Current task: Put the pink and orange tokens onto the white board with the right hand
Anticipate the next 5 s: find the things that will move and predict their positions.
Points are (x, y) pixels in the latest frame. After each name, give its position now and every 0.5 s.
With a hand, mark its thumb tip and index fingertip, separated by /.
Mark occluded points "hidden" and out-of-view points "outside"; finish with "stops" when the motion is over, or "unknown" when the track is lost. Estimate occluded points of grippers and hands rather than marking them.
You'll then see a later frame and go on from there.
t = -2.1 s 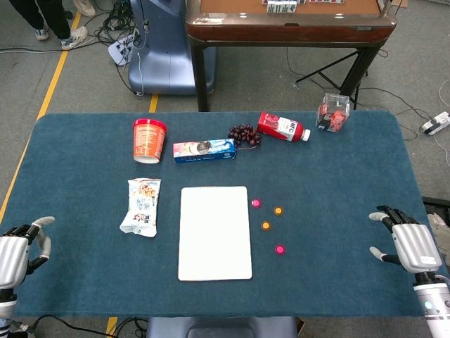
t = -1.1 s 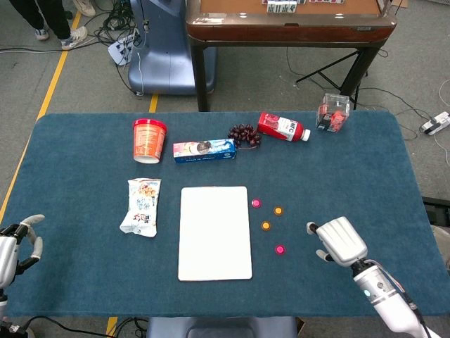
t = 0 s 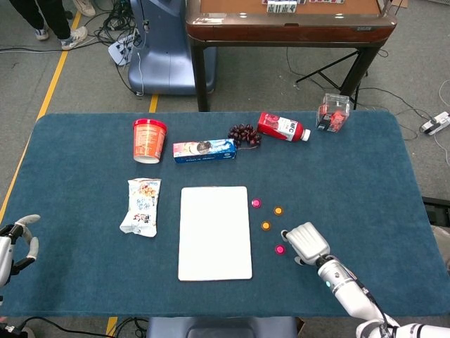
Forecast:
pink round token: (280, 249) (280, 249) (280, 249) (280, 249) (276, 249) (270, 248) (244, 251) (233, 256) stops
left robot hand: (36, 238)/(39, 217) (35, 238)/(39, 218) (35, 238)/(39, 218) (35, 238)/(39, 218) (35, 239)/(39, 218) (34, 239)/(39, 218) (29, 237)/(33, 216) (24, 237)/(28, 216) stops
right robot hand: (295, 258)/(285, 240) (288, 258)/(278, 242) (284, 255)/(276, 242) (283, 255)/(276, 243) (279, 254)/(273, 243) (272, 254)/(266, 242) (247, 256)/(240, 245) (238, 261)/(226, 246) (251, 244)/(239, 226) (261, 221)/(252, 202) (261, 210)/(254, 193)

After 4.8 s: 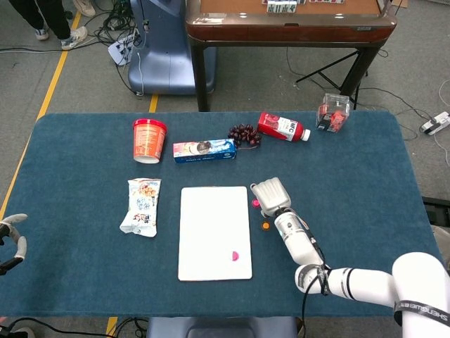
pink round token: (256, 203) (256, 203) (256, 203) (256, 203) (256, 203) (256, 205) (248, 206) (230, 229) (222, 247) (220, 255) (219, 258)
right robot hand: (262, 211)/(255, 192) (258, 209)/(252, 193) (259, 210)/(254, 195) (259, 210)/(255, 196) (259, 209)/(255, 197) (258, 211)/(254, 199) (251, 211)/(247, 199) (234, 234)/(227, 223) (227, 252)/(218, 241) (224, 259)/(214, 248) (229, 256)/(217, 241)

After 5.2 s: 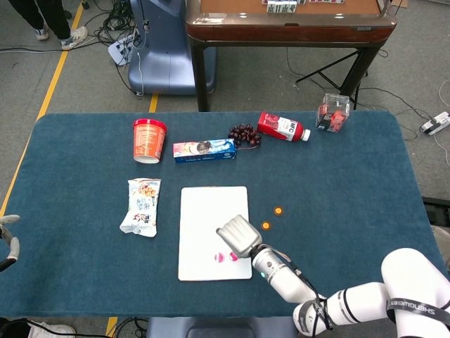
orange round token: (266, 225) hidden (266, 225) (266, 225) (266, 225) (266, 225) (264, 224) (252, 219) (236, 217) (231, 217) (231, 217)
right robot hand: (233, 251)/(219, 234) (262, 227)/(252, 209) (271, 229)/(262, 211) (271, 232)/(262, 217) (270, 232)/(262, 219) (269, 232)/(263, 220) (267, 230)/(261, 218) (255, 225)/(249, 213) (240, 222)/(233, 210) (240, 222)/(230, 204) (262, 214)/(253, 193)

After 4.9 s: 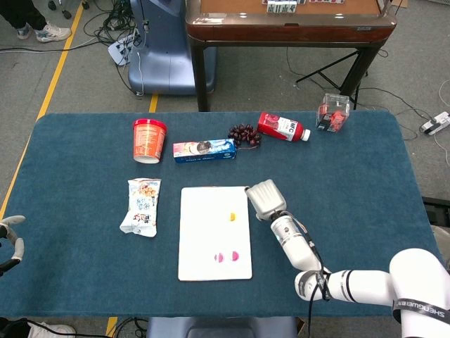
orange round token: hidden (278, 211) (278, 211) (279, 211) (277, 212) (265, 210) (245, 208) hidden hidden hidden (222, 219)
right robot hand: (257, 215)/(248, 194) (277, 213)/(270, 193) (281, 216)/(274, 199) (281, 218)/(275, 203) (279, 217)/(274, 205) (266, 216)/(262, 204) (246, 215)/(239, 203) (233, 217)/(226, 205) (226, 220)/(219, 208) (224, 223)/(216, 210) (226, 220)/(215, 203)

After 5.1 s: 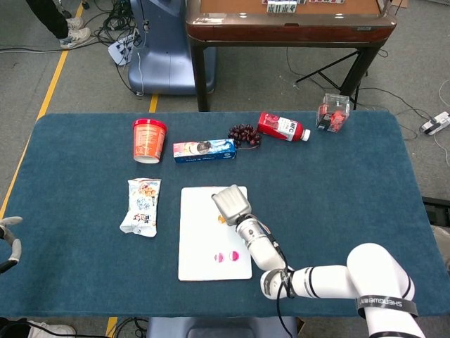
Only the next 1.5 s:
left robot hand: (18, 239)/(22, 219) (31, 240)/(37, 220) (48, 243)/(55, 223) (53, 242)/(60, 223)
right robot hand: (226, 220)/(214, 201) (260, 216)/(248, 193) (307, 221)/(298, 198) (354, 241)/(353, 218)

